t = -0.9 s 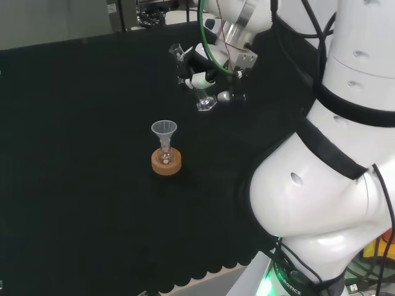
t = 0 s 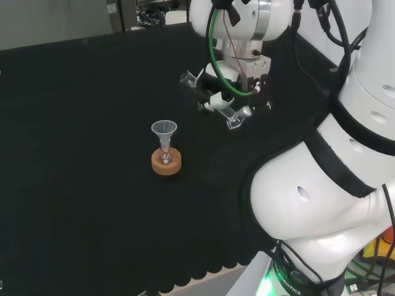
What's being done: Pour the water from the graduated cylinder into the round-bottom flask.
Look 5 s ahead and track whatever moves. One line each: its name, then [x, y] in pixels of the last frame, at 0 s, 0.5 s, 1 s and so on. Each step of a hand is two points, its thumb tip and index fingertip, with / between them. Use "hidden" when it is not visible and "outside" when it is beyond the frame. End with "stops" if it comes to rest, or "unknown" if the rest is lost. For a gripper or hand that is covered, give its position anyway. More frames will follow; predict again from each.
clear graduated cylinder: [212, 101] [211, 107] [209, 113] [209, 115] [209, 115] [209, 116] [203, 111] [196, 105] [208, 115] stops
white robot hand: [207, 106]/[201, 105] [206, 113]/[201, 114] [205, 121]/[201, 122] [204, 123]/[202, 125] [204, 124]/[202, 125] [204, 126]/[202, 126] [198, 121]/[195, 121] [191, 115]/[188, 115] [204, 127]/[200, 125] stops

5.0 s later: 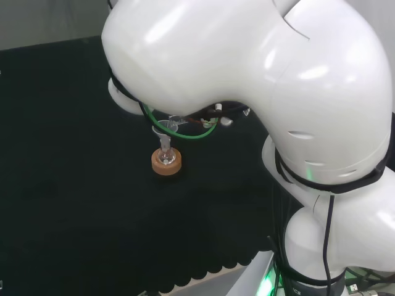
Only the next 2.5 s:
clear graduated cylinder: [209, 113] hidden hidden hidden hidden [215, 100]
white robot hand: [206, 126]/[202, 124] [206, 123]/[202, 122] [206, 122]/[202, 121] [205, 121]/[201, 120] [206, 118]/[202, 117] [216, 104]/[211, 104]

